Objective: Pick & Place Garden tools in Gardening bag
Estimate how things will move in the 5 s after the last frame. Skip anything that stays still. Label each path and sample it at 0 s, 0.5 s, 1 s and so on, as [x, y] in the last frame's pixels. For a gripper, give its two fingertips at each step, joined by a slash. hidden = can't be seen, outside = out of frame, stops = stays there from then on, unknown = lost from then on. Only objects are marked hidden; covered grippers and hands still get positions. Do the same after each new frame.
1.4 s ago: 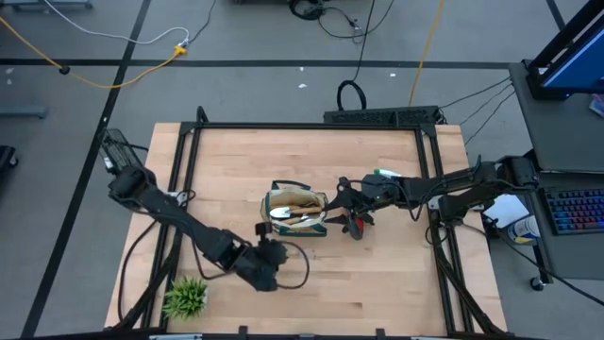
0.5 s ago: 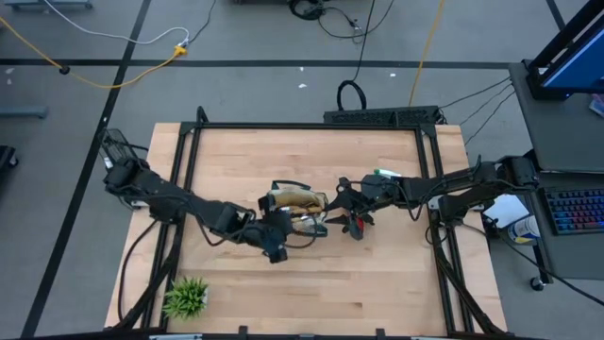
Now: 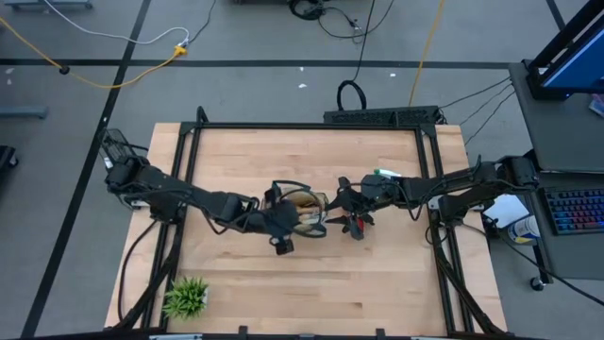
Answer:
robot's left gripper: [300, 216]/[301, 221] [305, 207]/[306, 212] [301, 202]/[302, 207] [292, 203]/[294, 208] [288, 207]/[289, 212] [289, 215]/[290, 219] [289, 215]/[290, 220] [289, 217]/[289, 222] [290, 218]/[290, 224] [290, 213]/[291, 222] [293, 211]/[294, 220]

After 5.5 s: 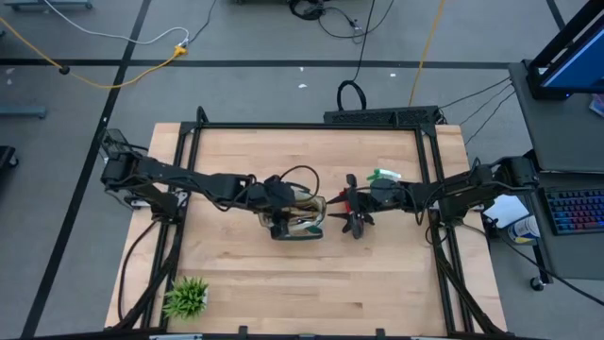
robot's left gripper: [294, 205]/[296, 215] [294, 202]/[296, 212] [295, 194]/[297, 204] stops
robot's right gripper: [326, 214]/[326, 204] [326, 206]/[327, 197] [329, 204]/[331, 195] [340, 209]/[343, 200] [347, 216]/[350, 207] [353, 217]/[357, 209] [355, 217]/[359, 209] [358, 216]/[362, 209] [362, 215]/[367, 209] stops

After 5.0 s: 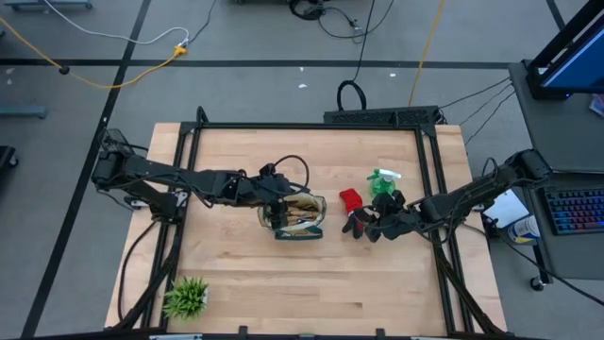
robot's right gripper: [362, 215]/[368, 208] [362, 215]/[368, 208] [367, 212]/[374, 206] [368, 210]/[375, 205] [368, 206]/[374, 201] [365, 193]/[373, 189] [366, 181]/[374, 179] [364, 180]/[372, 179] [365, 177]/[373, 176] [369, 170]/[376, 170] [369, 167]/[375, 167]

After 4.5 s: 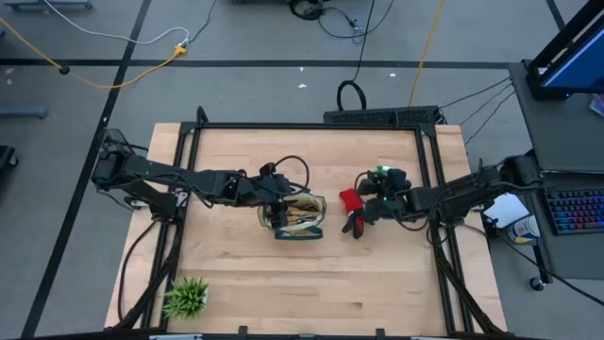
green spray bottle: [379, 182] [374, 183] [368, 183] [361, 183] [350, 183] [339, 182] [329, 182] [317, 191] [305, 201] [294, 208] [285, 208]
robot's left gripper: [295, 189]/[297, 199] [295, 189]/[297, 199] [295, 189]/[297, 199] [295, 191]/[297, 202] [292, 195]/[294, 206] [287, 193]/[288, 203] [284, 192]/[286, 202] [283, 190]/[285, 201] [275, 189]/[277, 200] [268, 184]/[271, 194] [268, 184]/[270, 195]
robot's right gripper: [369, 170]/[376, 170] [369, 167]/[375, 167] [364, 172]/[366, 171] [345, 182]/[346, 181] [334, 184]/[336, 182] [328, 190]/[328, 189] [319, 194]/[319, 192] [315, 202]/[315, 199] [298, 220]/[298, 218] [290, 221]/[289, 219] [272, 223]/[272, 221]

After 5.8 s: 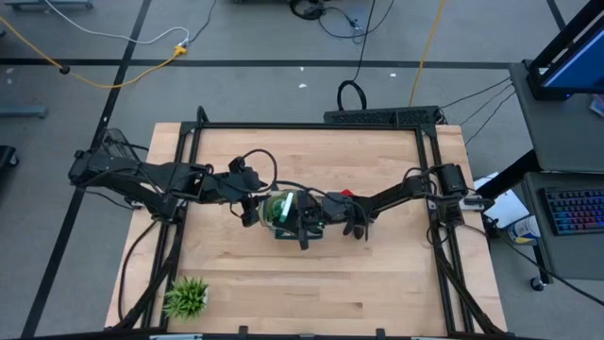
robot's left gripper: [268, 184]/[270, 195] [268, 184]/[270, 195] [257, 189]/[260, 198] [260, 195]/[263, 205] [264, 203]/[266, 213] [265, 205]/[264, 216] [274, 206]/[270, 215] [278, 210]/[272, 216] [282, 216]/[275, 219] stops
robot's right gripper: [272, 223]/[273, 220] [274, 227]/[275, 220] [277, 230]/[276, 223] [281, 227]/[281, 220] [283, 224]/[283, 217] [288, 229]/[288, 221] [289, 237]/[288, 229] [288, 236]/[287, 228] [288, 236]/[287, 228] [288, 236]/[287, 228] [298, 227]/[297, 218]

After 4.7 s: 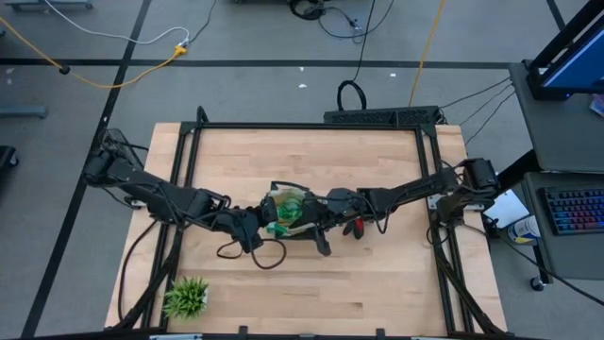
green and beige gardening bag: [292, 212] [293, 211] [300, 203] [302, 198] stops
green spray bottle: [285, 213] [291, 210] [302, 200] [306, 193] [308, 190] [308, 190] [305, 193] stops
robot's left gripper: [277, 218]/[275, 220] [282, 216]/[279, 218] [295, 209]/[293, 211] [295, 200]/[293, 203] [291, 194]/[289, 198] [292, 198]/[288, 204] [290, 198]/[286, 203] [284, 205]/[280, 210] [284, 208]/[281, 213] [287, 209]/[285, 215] [296, 197]/[294, 205]
robot's right gripper: [290, 236]/[289, 228] [299, 218]/[299, 210] [303, 219]/[304, 210] [306, 215]/[306, 207] [314, 212]/[315, 203] [315, 204]/[315, 198] [316, 212]/[315, 211] [315, 212]/[315, 212] stops

